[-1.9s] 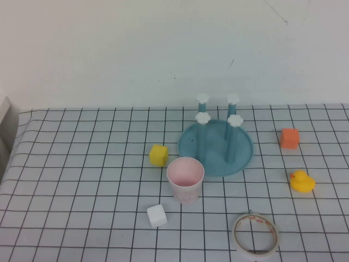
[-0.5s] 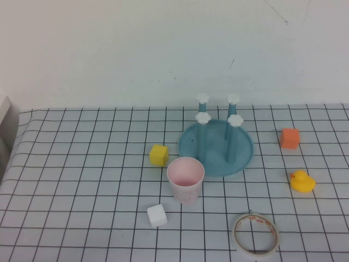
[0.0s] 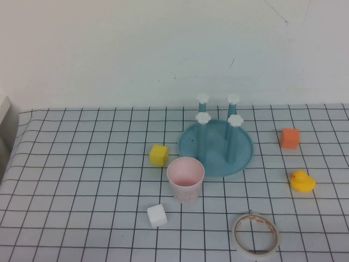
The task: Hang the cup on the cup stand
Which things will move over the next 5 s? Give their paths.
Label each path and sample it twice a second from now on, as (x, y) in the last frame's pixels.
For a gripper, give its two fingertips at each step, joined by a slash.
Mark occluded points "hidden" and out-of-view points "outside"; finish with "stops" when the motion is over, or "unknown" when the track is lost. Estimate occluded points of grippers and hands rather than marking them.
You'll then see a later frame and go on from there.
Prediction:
pink cup: (186, 180) (186, 180) (186, 180) (186, 180) (186, 180) (186, 180) (186, 180) (187, 181) (186, 184) (185, 188) (171, 144)
robot's left gripper: outside outside outside outside (18, 186)/(18, 186) (29, 182)/(29, 182) (30, 182)/(30, 182) (32, 188)/(32, 188) (34, 186)/(34, 186) (42, 181)/(42, 181) (52, 182)/(52, 182)
robot's right gripper: outside outside outside outside outside (200, 187)/(200, 186) (184, 167)/(197, 154) (200, 174)/(214, 162) (202, 182)/(211, 175) (196, 177)/(197, 177) (180, 126)/(180, 125)

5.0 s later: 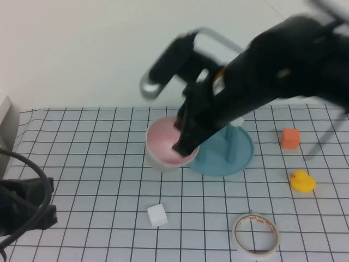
pink cup: (171, 144) (217, 141) (242, 105) (216, 123) (159, 178) (154, 192) (170, 195) (165, 153) (150, 152) (142, 159) (135, 165)
robot's left gripper: (52, 182)/(52, 182) (72, 184)/(72, 184) (103, 206)/(103, 206) (101, 202)/(101, 202) (70, 178)/(70, 178) (105, 201)/(105, 201) (129, 203)/(143, 179) (129, 178)/(139, 146) (126, 175)/(134, 141) (121, 171)/(129, 137) (117, 169)/(127, 139)
robot's right gripper: (180, 126)/(180, 125) (237, 113)/(238, 112) (294, 89)/(296, 88) (250, 92)/(251, 90) (173, 160)/(174, 158) (166, 168)/(166, 167) (187, 173)/(187, 172) (184, 131)/(185, 130) (164, 135)/(165, 134) (150, 144)/(151, 143) (143, 156)/(147, 149)

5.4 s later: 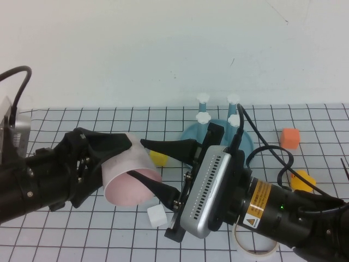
pink cup: (130, 170) (115, 140) (96, 91) (146, 50) (199, 31) (216, 53) (209, 74) (204, 87) (206, 88) (204, 91) (200, 93)
blue cup stand with four pegs: (216, 142) (216, 142) (216, 142) (216, 142) (216, 142) (216, 142) (216, 142) (216, 142) (217, 142) (214, 141) (209, 141)
robot's left gripper: (115, 168)/(127, 143) (110, 154)/(124, 131) (74, 84)/(96, 66) outside (185, 23)/(213, 40) (207, 39)/(230, 53) (201, 65)/(221, 81) (196, 72)/(216, 86) (196, 72)/(215, 86) (197, 75)/(218, 89) (187, 74)/(207, 88)
robot's right gripper: (130, 170)/(142, 144) (147, 166)/(161, 143) (172, 164)/(177, 157) (284, 165)/(284, 165) (334, 212)/(334, 211) outside outside outside outside outside outside

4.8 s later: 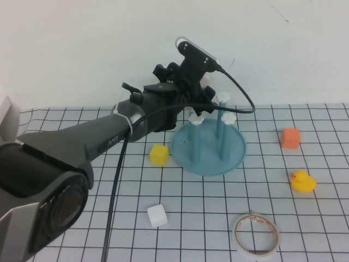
pink cup: (198, 93) (202, 93) (197, 102) (193, 110) stops
robot's left gripper: (186, 75)/(207, 88) (190, 75)/(211, 88) (181, 75)/(205, 86) (170, 67)/(198, 79) outside outside outside (2, 131)/(2, 131) (46, 186)/(46, 186) (49, 191)/(49, 191) (27, 184)/(27, 184)

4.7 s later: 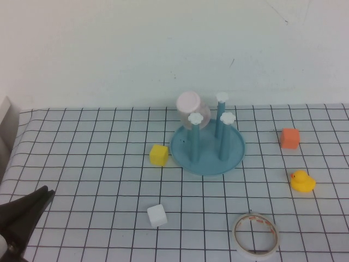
robot's left gripper: (49, 191)/(50, 191) outside outside outside outside outside outside stops

